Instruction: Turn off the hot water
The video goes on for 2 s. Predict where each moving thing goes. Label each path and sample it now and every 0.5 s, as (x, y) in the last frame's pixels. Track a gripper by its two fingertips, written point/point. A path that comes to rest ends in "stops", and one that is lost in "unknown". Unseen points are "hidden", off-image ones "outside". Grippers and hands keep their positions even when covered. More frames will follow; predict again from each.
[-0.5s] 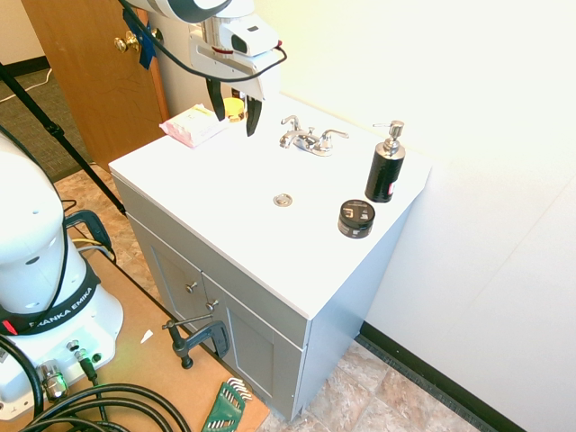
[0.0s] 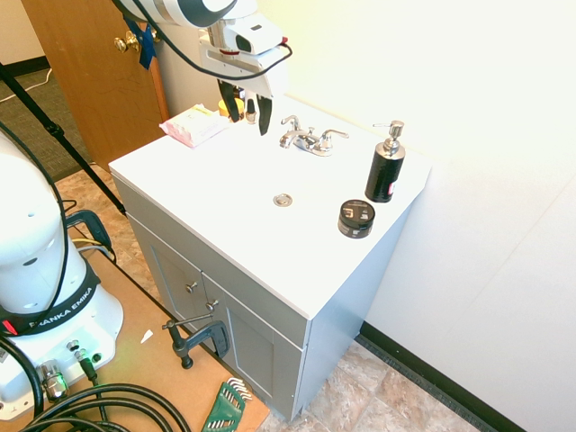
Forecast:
gripper: (264, 131)/(238, 118) (305, 119)/(284, 113) (313, 125)/(294, 121) (298, 122)/(280, 116) (298, 122)/(279, 114)

